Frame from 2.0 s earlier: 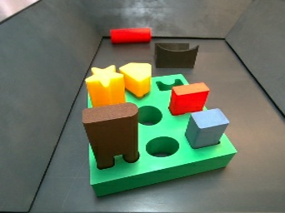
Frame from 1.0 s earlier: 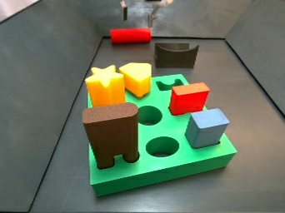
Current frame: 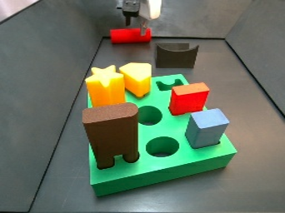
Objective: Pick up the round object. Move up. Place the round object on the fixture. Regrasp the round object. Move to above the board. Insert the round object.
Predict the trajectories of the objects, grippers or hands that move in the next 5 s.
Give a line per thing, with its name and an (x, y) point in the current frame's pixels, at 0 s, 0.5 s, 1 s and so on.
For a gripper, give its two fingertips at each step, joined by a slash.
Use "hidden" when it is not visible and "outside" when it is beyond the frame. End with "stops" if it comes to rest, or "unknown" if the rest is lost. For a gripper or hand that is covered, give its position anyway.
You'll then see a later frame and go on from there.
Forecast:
red cylinder: (131, 36) (131, 36) (131, 37) (131, 40) (132, 43) (132, 43) (131, 43) (131, 41) (131, 33) (130, 20) (129, 8)
gripper: (143, 35)/(130, 26) (140, 41)/(131, 32) (140, 44)/(134, 35) (138, 49)/(132, 40) (138, 53)/(133, 43) (137, 50)/(134, 46) (136, 51)/(134, 47) (136, 50)/(133, 46) (136, 39)/(133, 35) (137, 26)/(134, 23) (136, 10)/(133, 7)

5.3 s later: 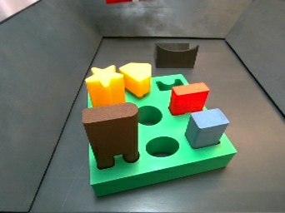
red cylinder: (128, 0) (143, 2) (158, 4) (175, 6) (181, 4) (182, 1) (181, 0) (181, 13) (179, 38) (179, 42) (179, 43)
gripper: outside (151, 2)/(143, 0) (170, 6)/(159, 5) (187, 7)/(173, 7) (190, 6)/(176, 8) (189, 5)/(175, 7) (189, 6)/(175, 6) (186, 24)/(173, 23) (184, 47)/(172, 47) (184, 50)/(172, 50) (194, 45)/(167, 44)

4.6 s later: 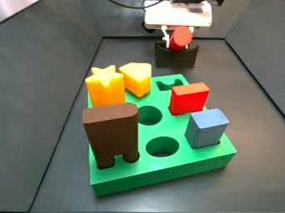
gripper: (184, 50)/(172, 50) (195, 40)/(167, 40) (199, 20)/(170, 19) (209, 0)/outside outside outside outside outside outside outside (199, 15)/(168, 15)

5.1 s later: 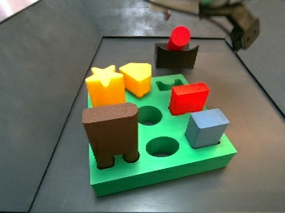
red cylinder: (178, 42) (178, 42) (181, 42) (196, 17) (183, 11) (171, 5) (155, 2) (141, 7) (153, 21) (160, 35) (156, 46)
gripper: (199, 19)/(168, 19) (195, 40)/(167, 41) (193, 39)/(180, 39) (204, 19)/(189, 19) outside outside outside outside outside (177, 14)/(150, 10) (172, 36)/(145, 32)

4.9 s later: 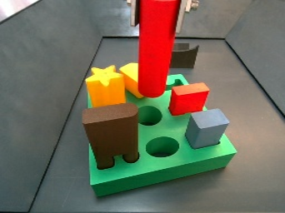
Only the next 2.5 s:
red cylinder: (156, 44) (155, 56) (155, 68) (152, 80) (144, 89) (143, 98)
green board with pegs: (156, 133) (156, 133) (156, 133) (155, 133) (150, 133) (149, 133)
gripper: (172, 32)/(145, 28) (172, 45)/(145, 41) (168, 65)/(144, 61) (168, 69)/(143, 64) (154, 84)/(132, 79) (153, 96)/(132, 91)

